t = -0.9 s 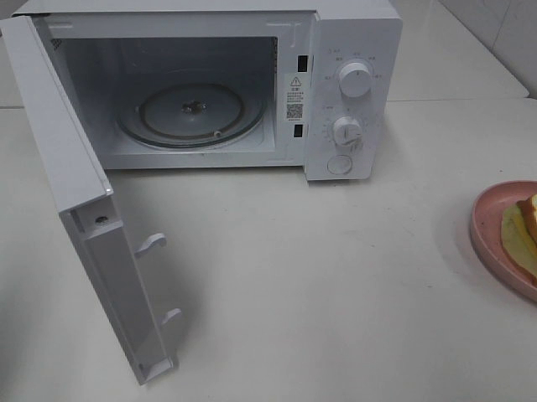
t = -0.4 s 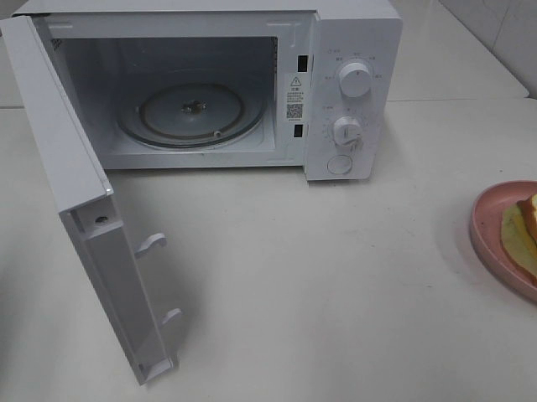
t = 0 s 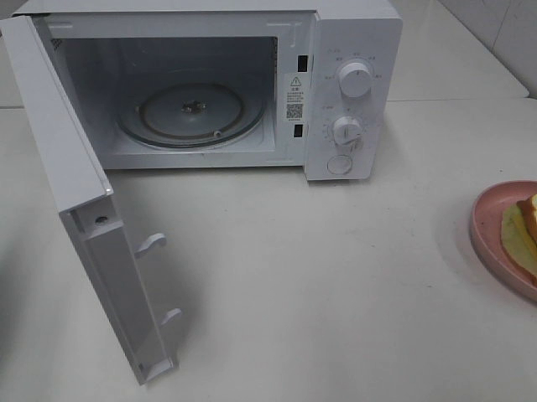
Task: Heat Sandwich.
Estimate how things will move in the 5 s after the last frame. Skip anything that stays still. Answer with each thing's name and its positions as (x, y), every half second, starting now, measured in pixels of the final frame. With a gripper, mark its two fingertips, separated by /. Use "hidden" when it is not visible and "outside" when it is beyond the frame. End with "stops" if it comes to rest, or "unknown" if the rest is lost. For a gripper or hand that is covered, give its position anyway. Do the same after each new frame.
white microwave door: (79, 182) (79, 182) (114, 167) (148, 153) (166, 132) (173, 119) (175, 113) (176, 108) stops
black robot gripper: outside outside outside (89, 106)/(95, 117) (146, 93)/(151, 103) (191, 69)/(197, 78) (219, 62)/(227, 69) (240, 68)/(248, 74) (244, 70)/(252, 75) (224, 82)/(232, 89) (227, 134)/(233, 143)

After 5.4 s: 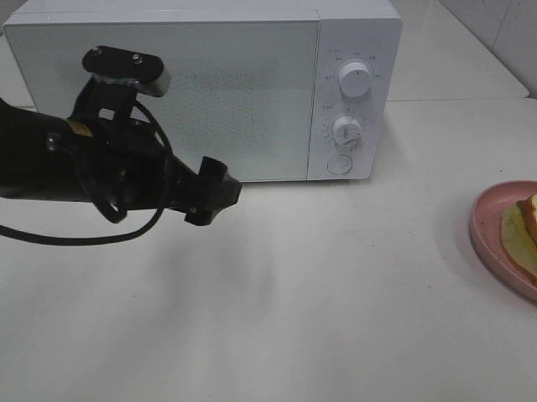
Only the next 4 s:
black robot gripper: (235, 183)/(239, 193) (111, 218)/(108, 233) outside outside outside outside outside outside outside

